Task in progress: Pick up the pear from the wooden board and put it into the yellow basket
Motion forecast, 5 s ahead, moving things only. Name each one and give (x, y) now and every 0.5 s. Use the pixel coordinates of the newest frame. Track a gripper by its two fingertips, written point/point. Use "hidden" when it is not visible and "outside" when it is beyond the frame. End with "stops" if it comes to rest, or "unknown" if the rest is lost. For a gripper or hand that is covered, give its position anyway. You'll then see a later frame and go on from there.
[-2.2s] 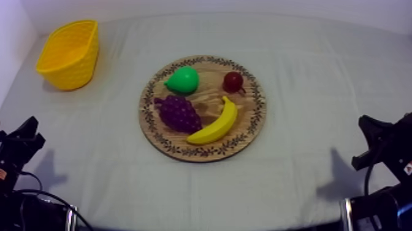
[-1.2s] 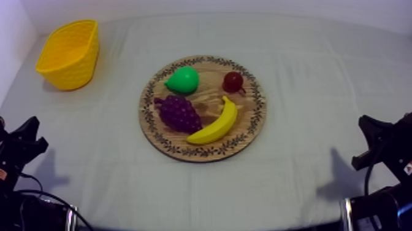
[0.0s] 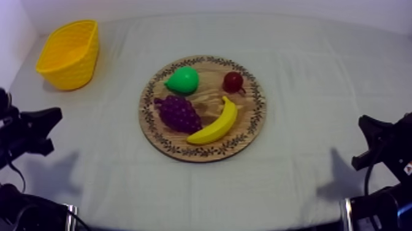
robot's left gripper: (61, 114)/(61, 114) (66, 84)/(66, 84) (95, 63)/(95, 63) (142, 41)/(142, 41) (157, 32)/(157, 32) (163, 45)/(163, 46) (154, 40)/(165, 61) (158, 54)/(173, 84) (169, 68)/(184, 96) (175, 69)/(190, 93) (176, 75)/(188, 92)

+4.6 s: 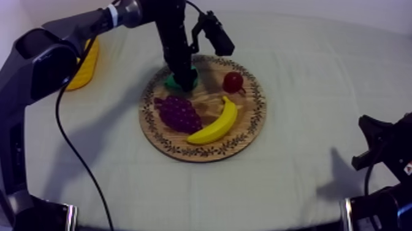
green toy pear: (183, 79) (183, 78) (178, 56) (173, 35) (128, 27) (83, 18) (48, 14) (53, 26) (57, 37) (64, 49) (72, 59)
robot's left gripper: (175, 71)/(189, 93) (176, 76)/(188, 92) (176, 68)/(189, 85) (163, 40)/(178, 58) (125, 12)/(142, 26) (67, 8)/(86, 14) (37, 18)/(57, 15) (39, 28)/(58, 23) (51, 44)/(69, 40) (60, 57)/(78, 53) (58, 61)/(82, 54)

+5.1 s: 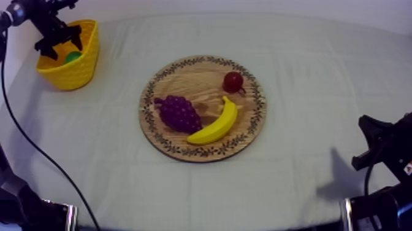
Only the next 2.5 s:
robot's left gripper: (56, 60)/(83, 53) (47, 49)/(77, 43) (39, 38)/(57, 35) (29, 45)/(36, 45) (28, 81)/(28, 81) (34, 124)/(34, 124)

